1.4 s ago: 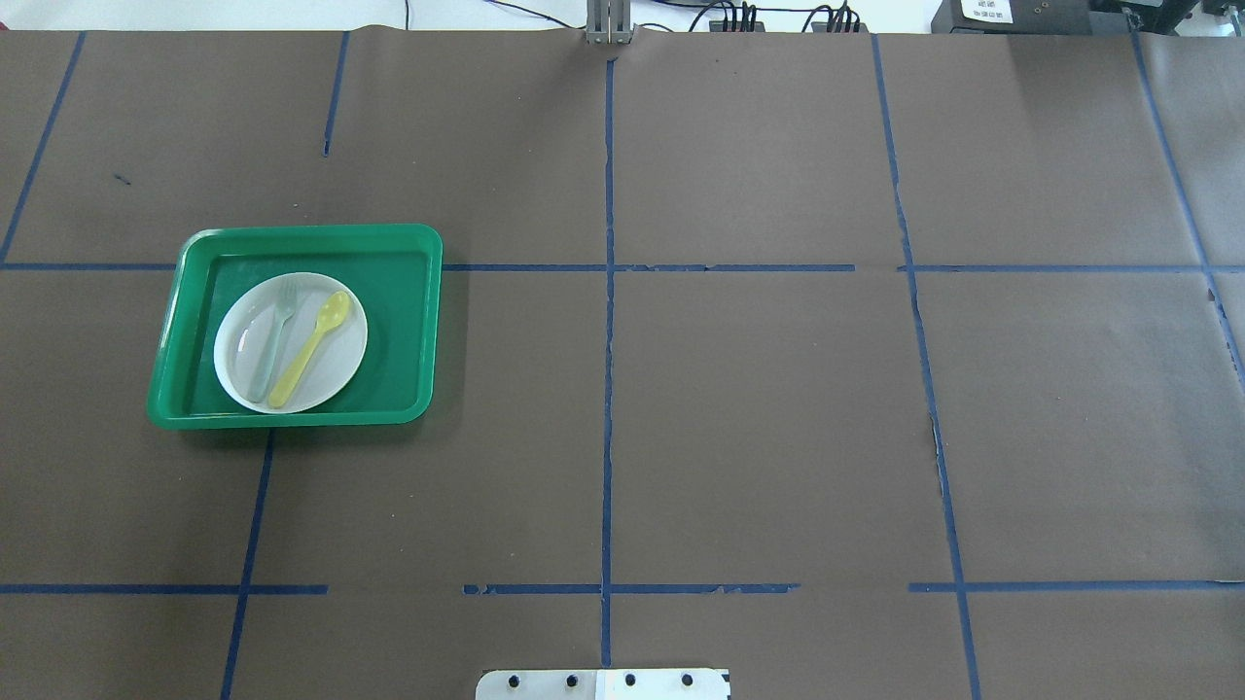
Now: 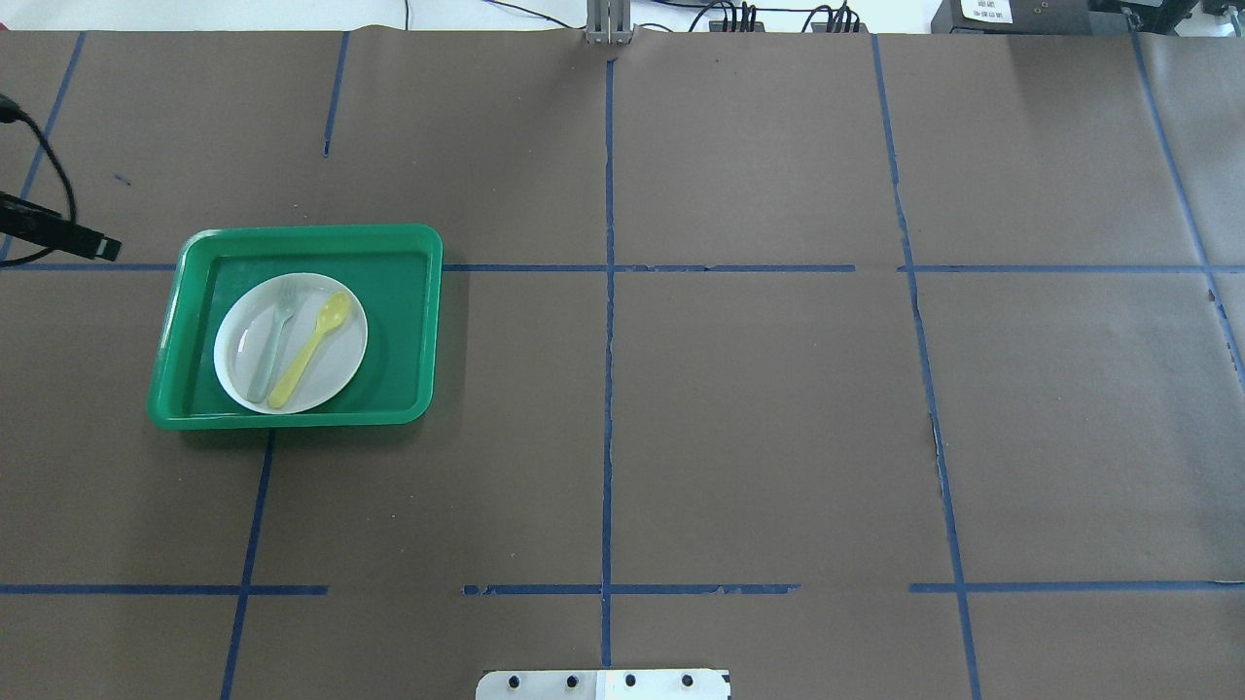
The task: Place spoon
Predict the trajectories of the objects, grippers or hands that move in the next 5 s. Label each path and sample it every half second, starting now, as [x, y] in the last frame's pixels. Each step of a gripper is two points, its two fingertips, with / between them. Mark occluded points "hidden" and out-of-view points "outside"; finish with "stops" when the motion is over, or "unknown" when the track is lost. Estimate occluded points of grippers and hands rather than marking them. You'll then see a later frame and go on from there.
yellow plastic spoon: [311, 348] [311, 348] [311, 348] [311, 348] [311, 348] [311, 348] [311, 348] [310, 348] [306, 344] [307, 329] [341, 322]
robot's left gripper: [45, 225]/[111, 252] [223, 273]/[285, 297] [275, 309]/[310, 324] [288, 323]/[315, 335] [291, 331]/[318, 343] [297, 337]/[323, 349] [301, 340]/[321, 349] [301, 341]/[319, 349] [307, 344]/[317, 348] [299, 324]/[310, 326] [335, 295]/[347, 294]

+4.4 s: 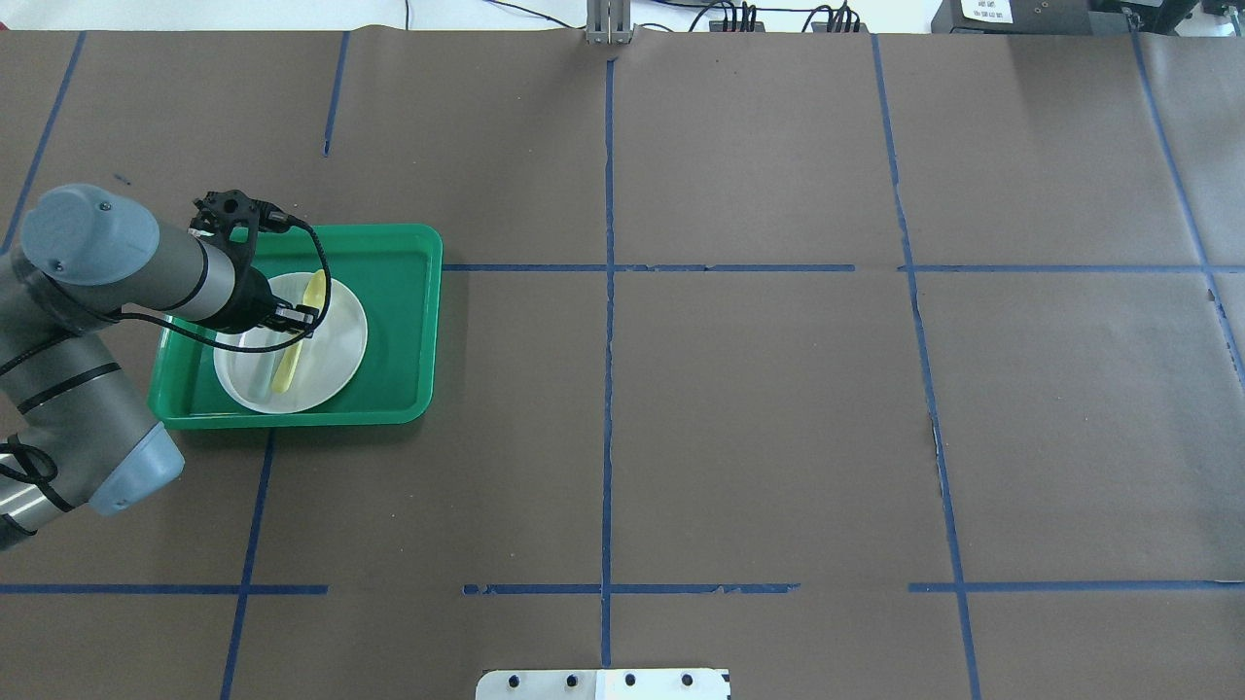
yellow plastic spoon: [302, 331] [336, 323] [371, 315] [387, 320] [395, 331] stops
robot's left gripper: [300, 329]/[310, 331] [328, 297]/[339, 297] [370, 306]/[382, 306] [384, 325]/[396, 324] [365, 322]/[415, 320] [314, 259]/[388, 260] [87, 181]/[171, 202] outside outside outside outside

